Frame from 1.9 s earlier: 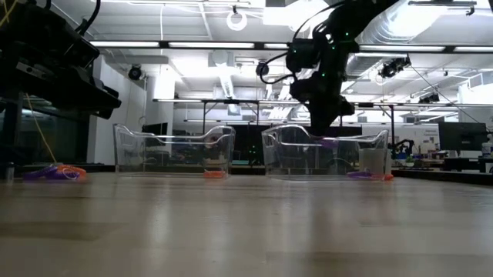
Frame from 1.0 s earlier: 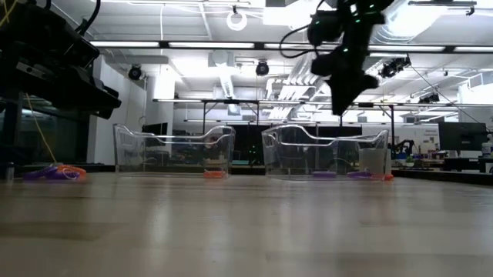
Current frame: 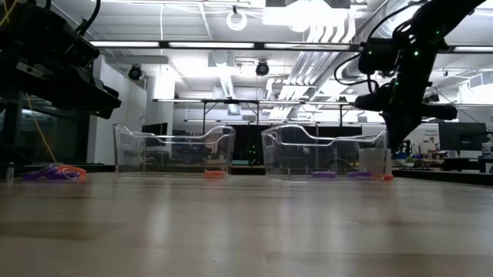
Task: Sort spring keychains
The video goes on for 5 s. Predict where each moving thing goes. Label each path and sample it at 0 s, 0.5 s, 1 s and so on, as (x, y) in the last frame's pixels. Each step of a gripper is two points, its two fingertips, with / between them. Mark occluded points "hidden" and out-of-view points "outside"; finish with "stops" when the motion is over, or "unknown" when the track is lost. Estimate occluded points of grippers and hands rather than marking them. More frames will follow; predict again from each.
purple spring keychain: (324, 174) (316, 174) (307, 174) (299, 174) stops
clear plastic bin: (324, 155) (316, 154) (308, 154) (300, 153) stops
purple spring keychain: (360, 174) (352, 174) (345, 174) (337, 174) stops
robot's right gripper: (391, 148)/(391, 148) (367, 152)/(367, 152) (366, 146)/(366, 146) (382, 145)/(382, 145) (391, 157)/(391, 157) (388, 170)/(385, 166) (382, 169)/(379, 164) (392, 159)/(389, 154) (398, 175)/(394, 168) (391, 179)/(386, 174) (389, 180)/(385, 175)

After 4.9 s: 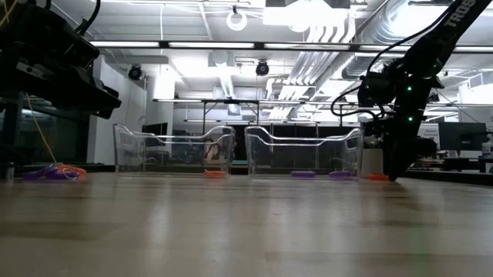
purple spring keychain: (303, 174) (300, 174) (298, 174) (296, 174) (294, 174) stops
orange spring keychain: (381, 177) (379, 177) (377, 177) (379, 177) (383, 178) (387, 178) (392, 179) (400, 177) (407, 165) (389, 128) (337, 97)
clear plastic bin: (304, 153) (301, 153) (298, 153) (296, 153) (294, 153) stops
purple spring keychain: (340, 174) (338, 174) (336, 174) (334, 174) (332, 174) stops
robot's right gripper: (390, 180)/(385, 175) (389, 179)/(384, 174) (383, 179)/(377, 175) (371, 176)/(368, 173) (381, 182)/(381, 180) (391, 184)/(392, 185) (396, 186)/(397, 186) (403, 180)/(403, 180) (401, 164)/(401, 164) (386, 118)/(386, 118) (316, 83)/(316, 83)

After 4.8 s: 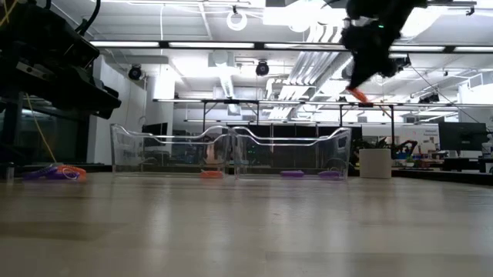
orange spring keychain: (358, 95) (305, 100) (252, 105) (216, 117) (211, 132) (194, 166) (190, 173) stops
robot's right gripper: (349, 89)/(349, 89) (275, 81)/(275, 81) (232, 81)/(232, 81) (213, 106)/(213, 106) (213, 111)/(215, 115) (212, 103)/(215, 109) (275, 78)/(276, 83) (359, 82)/(357, 92) (483, 137)/(490, 146) outside outside

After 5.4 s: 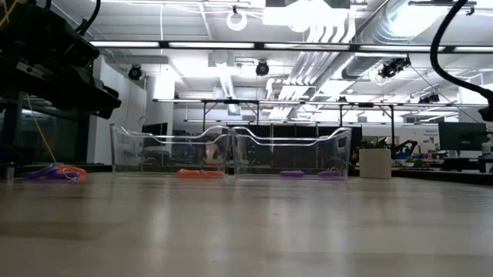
purple spring keychain: hidden hidden hidden hidden hidden hidden hidden (470, 150) (379, 120) (315, 108) (311, 147)
robot's right gripper: outside outside outside outside outside outside outside (450, 145)/(450, 145) (364, 115)/(364, 115) (307, 102)/(307, 102) (300, 139)/(300, 139)

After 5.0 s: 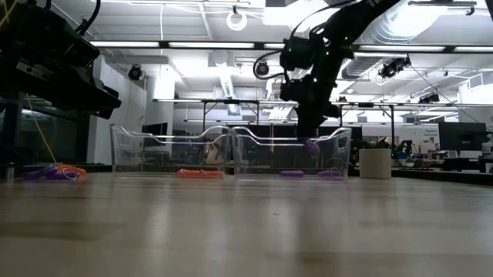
purple spring keychain: (311, 147) (308, 156) (297, 171) stops
robot's right gripper: (300, 139)/(300, 139) (299, 148)/(301, 149) (303, 140)/(310, 142) (333, 105)/(340, 108) (399, 85)/(407, 87) (469, 74)/(485, 77) outside outside outside outside outside

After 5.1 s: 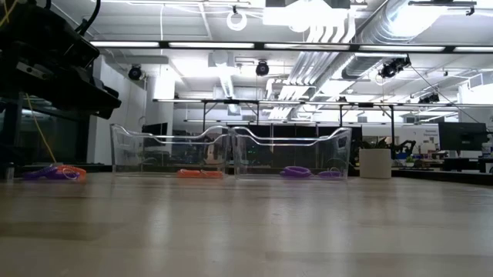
orange spring keychain: hidden hidden hidden (419, 154) (315, 125) (242, 98) (209, 110) (200, 165) (195, 168) stops
robot's right gripper: outside outside outside (407, 145)/(407, 145) (307, 113)/(307, 113) (235, 85)/(235, 85) (204, 99)/(204, 99) (201, 111)/(203, 112) (214, 107)/(220, 108) (256, 90)/(262, 92) (319, 93)/(327, 97)

